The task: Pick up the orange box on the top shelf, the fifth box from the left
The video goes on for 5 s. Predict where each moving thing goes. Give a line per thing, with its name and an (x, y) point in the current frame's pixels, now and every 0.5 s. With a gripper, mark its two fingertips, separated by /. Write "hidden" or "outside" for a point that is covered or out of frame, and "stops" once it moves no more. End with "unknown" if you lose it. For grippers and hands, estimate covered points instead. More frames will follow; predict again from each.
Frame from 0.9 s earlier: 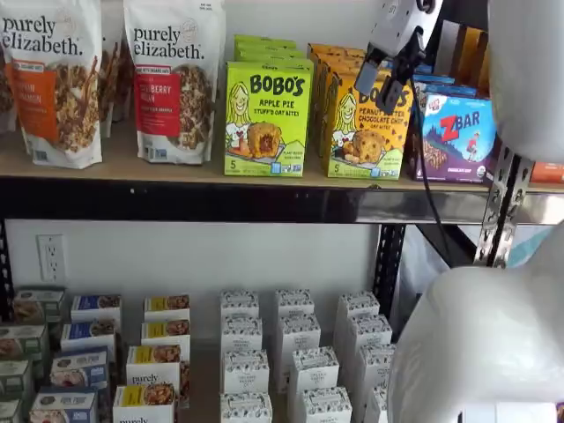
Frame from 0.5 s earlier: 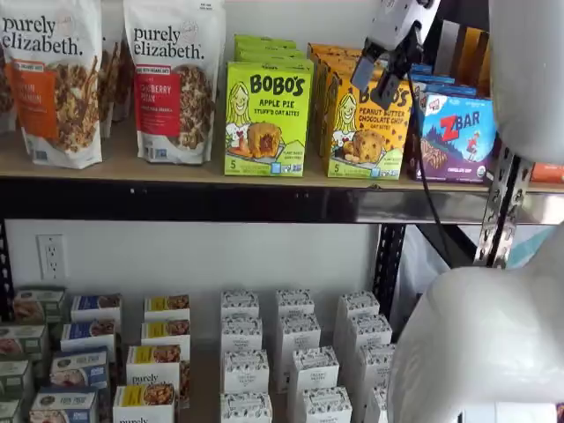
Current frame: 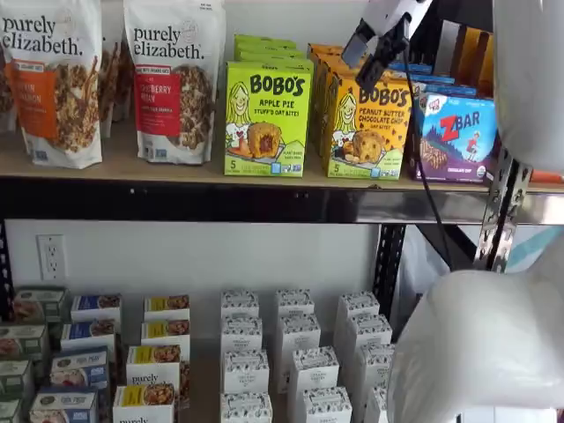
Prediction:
robot gripper: (348, 63)/(364, 88) (347, 48)/(357, 81) (351, 44)/(361, 76) (355, 39)/(364, 70) (358, 40)/(366, 72) (359, 49)/(365, 85) (359, 64)/(367, 100) (360, 71)/(371, 105) (363, 77)/(377, 106) (363, 83)/(376, 111) (363, 88)/(377, 115)

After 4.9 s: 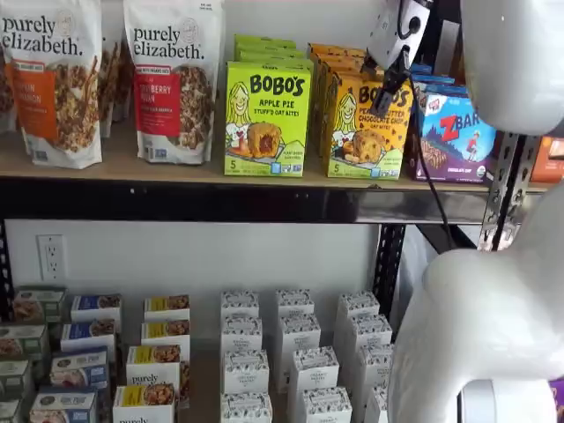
robot gripper: (363, 87)/(377, 115) (361, 91)/(375, 118) (360, 93)/(374, 119) (358, 95)/(372, 121) (357, 97)/(370, 123) (356, 99)/(369, 125) (356, 100)/(368, 126) (357, 102)/(368, 126) (359, 108)/(364, 124) (359, 106)/(363, 121) (360, 105)/(363, 118)

